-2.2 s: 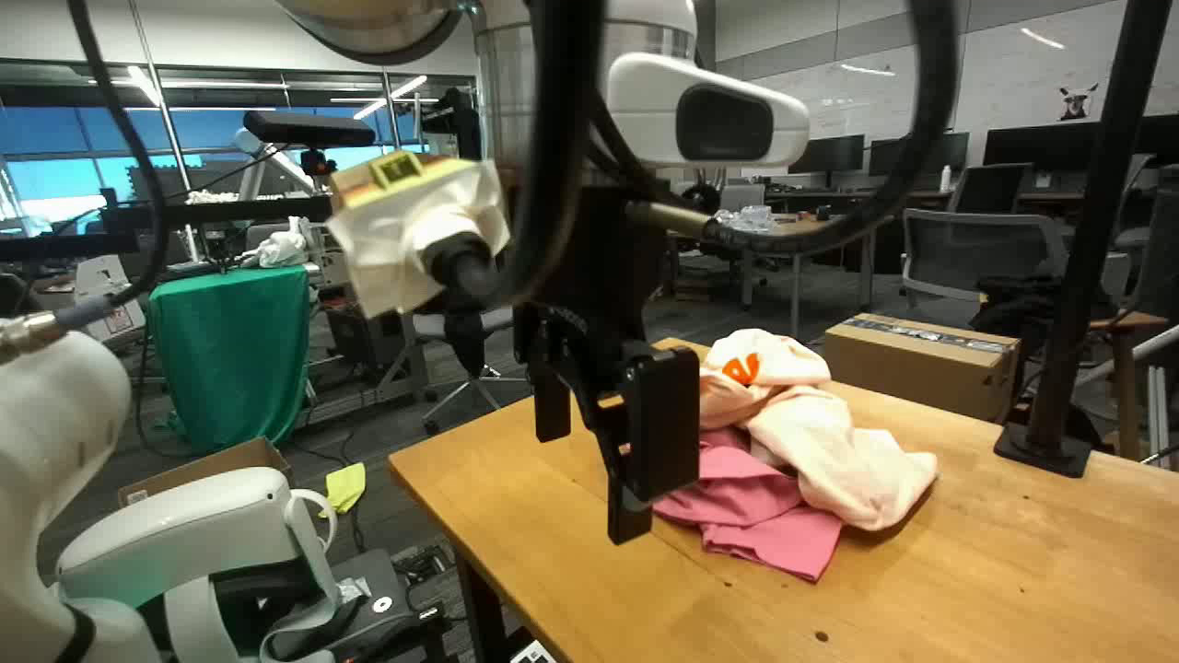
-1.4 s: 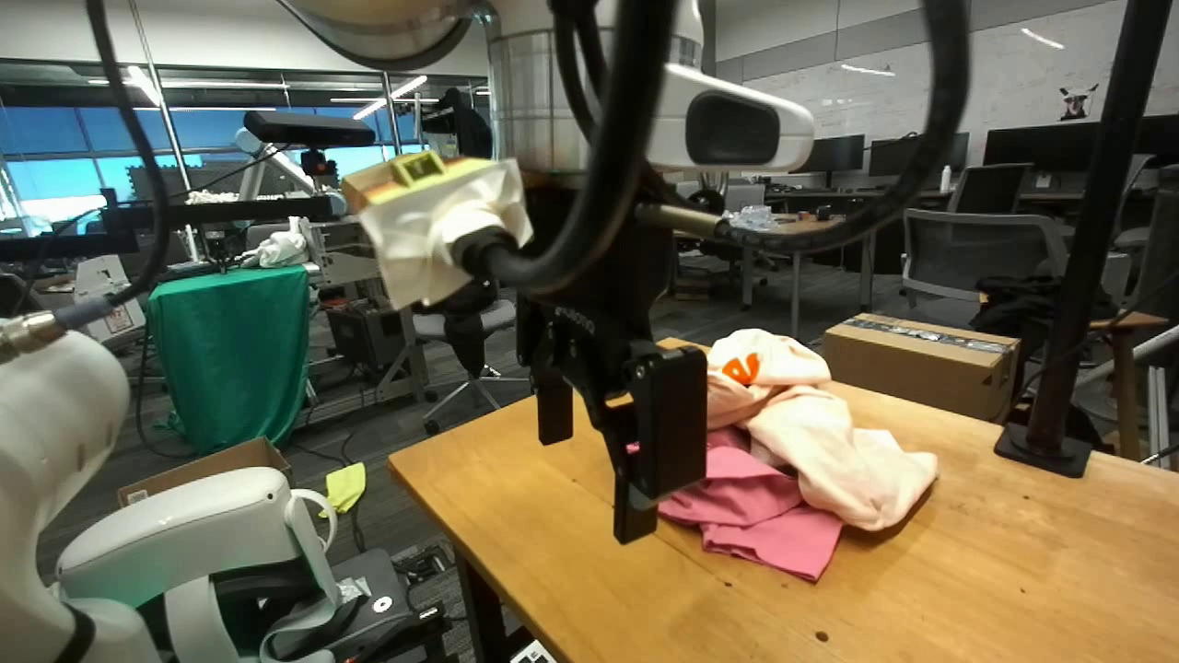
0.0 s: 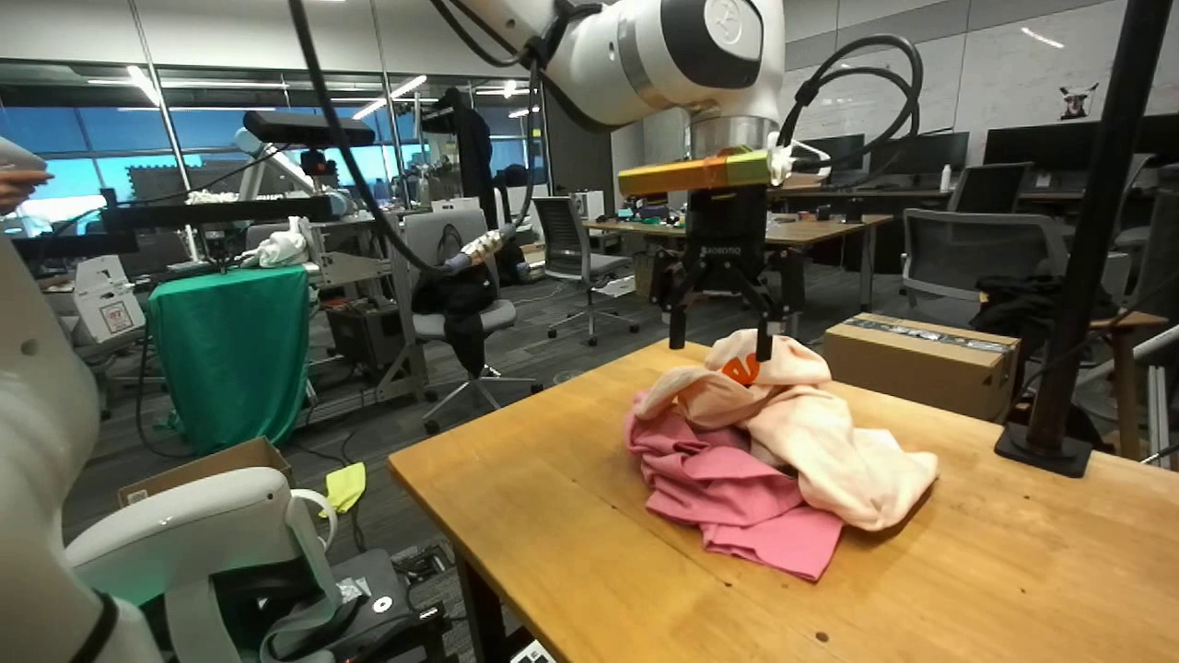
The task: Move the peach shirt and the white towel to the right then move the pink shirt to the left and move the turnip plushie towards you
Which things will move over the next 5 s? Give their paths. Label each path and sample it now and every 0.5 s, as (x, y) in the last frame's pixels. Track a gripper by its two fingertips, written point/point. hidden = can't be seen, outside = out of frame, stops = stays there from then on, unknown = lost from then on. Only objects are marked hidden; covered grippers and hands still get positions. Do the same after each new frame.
peach shirt: (803, 424) (803, 424) (806, 426) (808, 429) (809, 432) (814, 429) (823, 406) (830, 367) (916, 338) (1004, 328) hidden
gripper: (763, 360)/(681, 350) (761, 353)/(687, 347) (773, 362)/(703, 362) (780, 376)/(721, 376) (758, 386)/(739, 385) (759, 382)/(752, 382) (787, 318)/(779, 319) (811, 251)/(802, 253) (905, 212)/(893, 215) outside outside

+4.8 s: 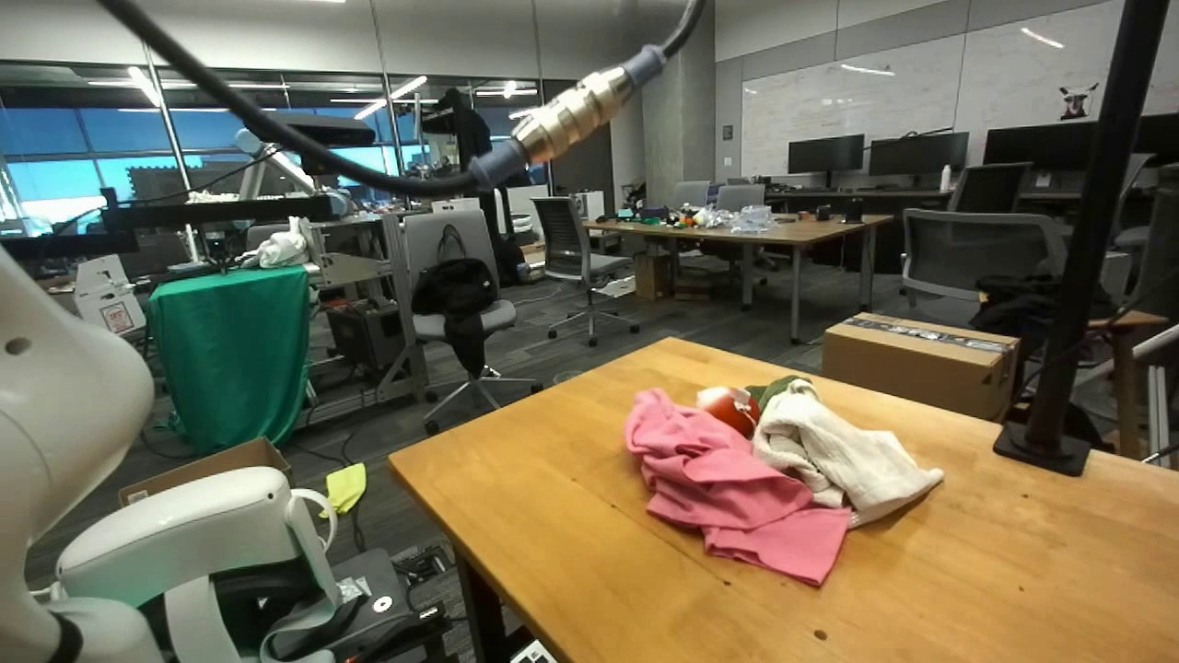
gripper: outside outside outside outside outside/(1081, 337) (864, 380)/(772, 359) (800, 414)/(722, 395) (822, 416)/(745, 401) (834, 428)/(756, 411) (832, 435)/(759, 419) (806, 445)/(780, 438)

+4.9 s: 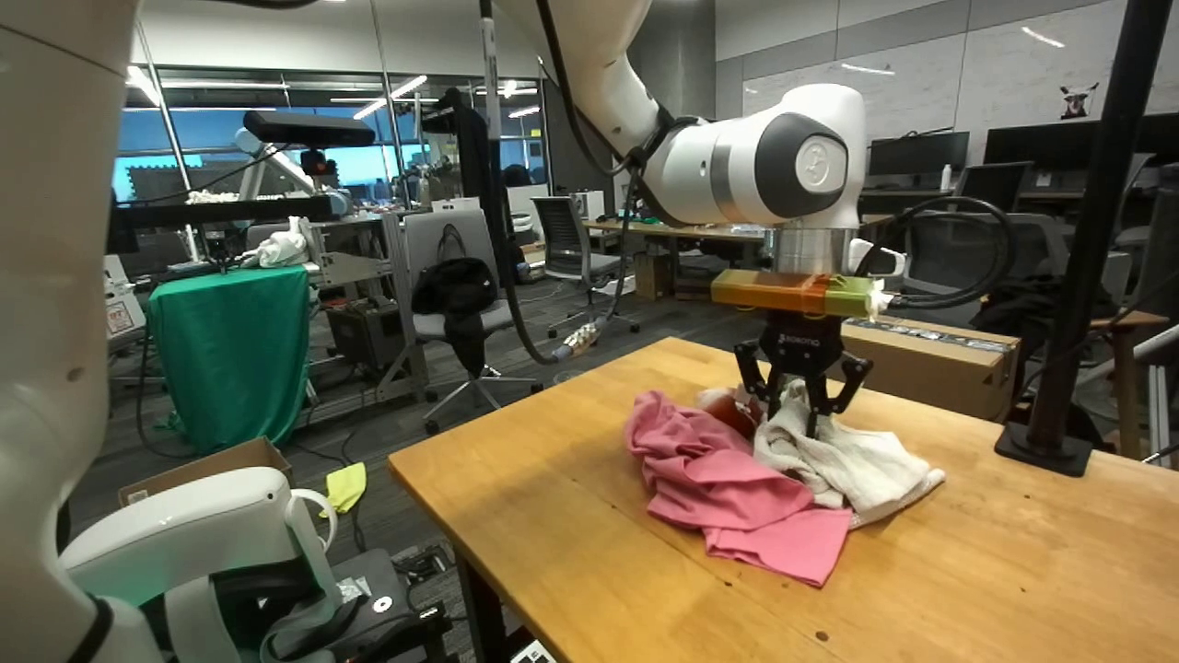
white towel: (840, 459) (843, 459) (863, 409) (946, 372) (1030, 359) (1081, 413) (1128, 478) (1172, 537) stops
gripper: (813, 444)/(773, 434) (806, 439)/(797, 437) (871, 361)/(861, 361) (956, 292)/(945, 293) (1042, 252)/(1030, 253) (1176, 231)/(1162, 233) outside outside outside/(1122, 323) (1025, 353)/(944, 357) (905, 395)/(824, 380)

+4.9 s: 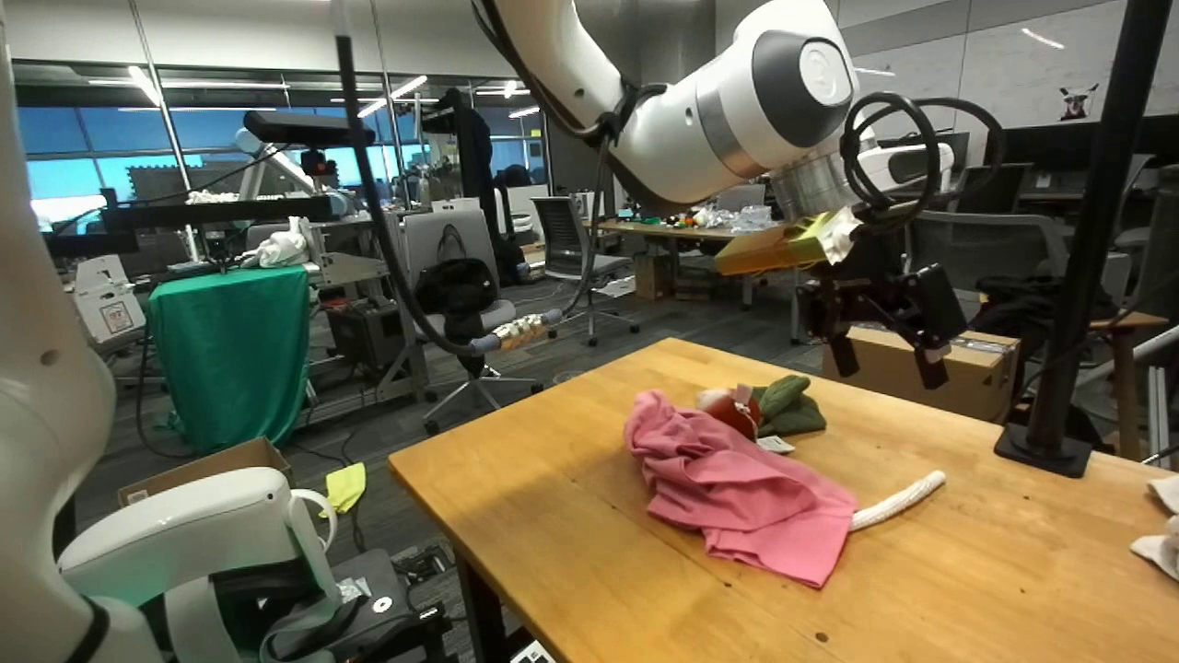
pink shirt: (733, 488) (733, 488) (733, 488) (733, 488) (733, 488) (733, 487) (733, 485) (733, 483) (739, 457) (684, 441) (620, 430)
gripper: (937, 383)/(855, 374) (832, 425)/(752, 398) (773, 445)/(694, 415) (755, 441)/(679, 419) (747, 442)/(673, 432) (742, 452)/(669, 441) (725, 458)/(684, 452) (706, 447)/(702, 446) (713, 409)/(707, 408) (664, 391)/(658, 390) (611, 386)/(606, 384)

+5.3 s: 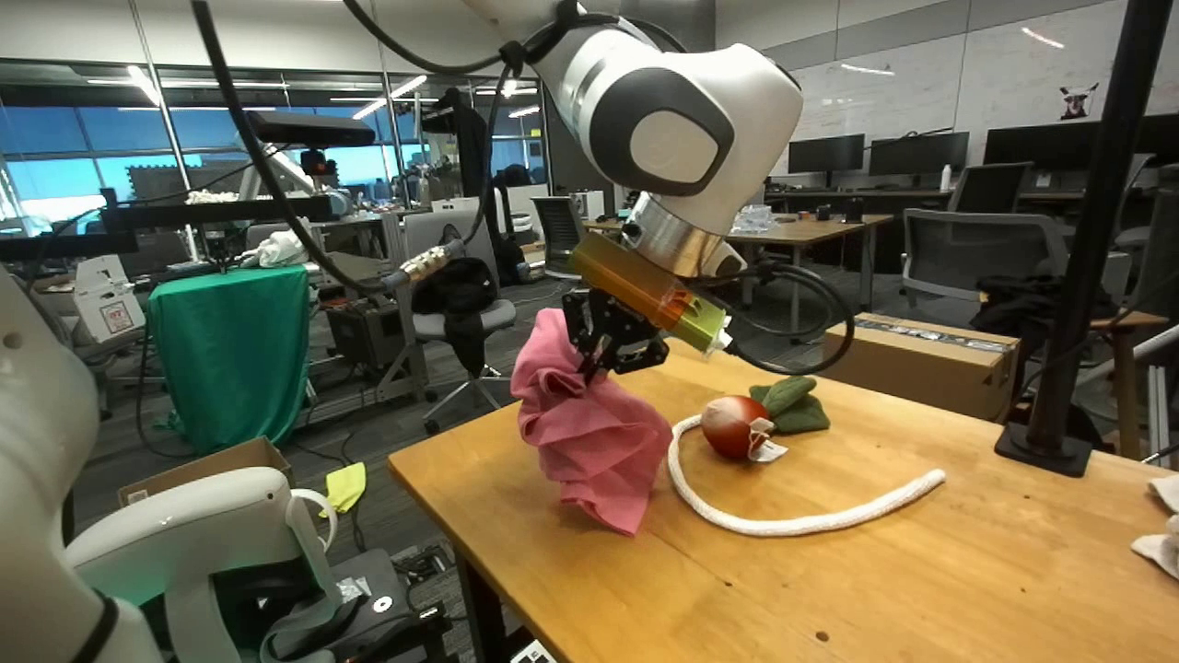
pink shirt: (586, 424) (564, 426) (567, 433) (556, 442) (544, 451) stops
gripper: (584, 386)/(580, 383) (555, 392)/(551, 390) (556, 397)/(552, 395) (530, 411)/(525, 409) (515, 412)/(511, 411) (531, 413)/(504, 405) (606, 384)/(541, 372) (714, 369)/(640, 373) (788, 390)/(713, 397) (812, 394)/(739, 399) (785, 400)/(716, 392)

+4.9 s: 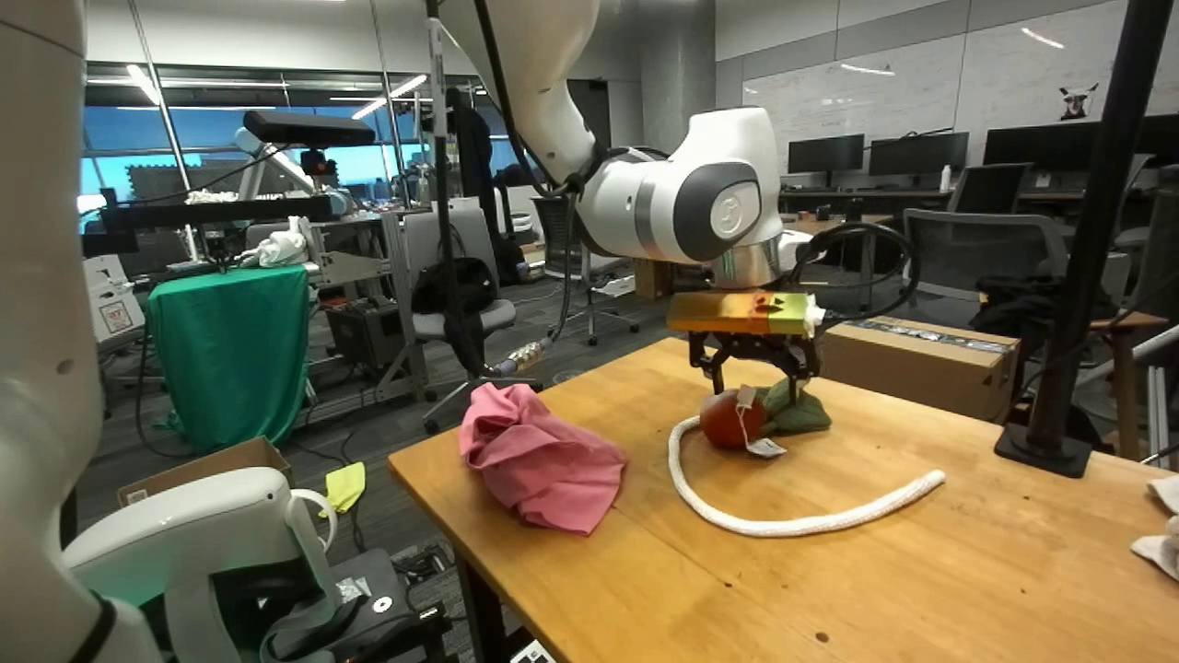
turnip plushie: (761, 414) (761, 416) (761, 416) (759, 417) (759, 417) (764, 407) (787, 378) (847, 347) (903, 348) (866, 382) (815, 443)
gripper: (792, 400)/(723, 394) (760, 402)/(695, 385) (770, 411)/(703, 394) (761, 427)/(698, 408) (744, 428)/(717, 420) (742, 416)/(730, 413) (775, 352)/(762, 350) (832, 309)/(815, 308) (906, 293)/(883, 292) (853, 334)/(830, 329) (801, 398)/(780, 390)

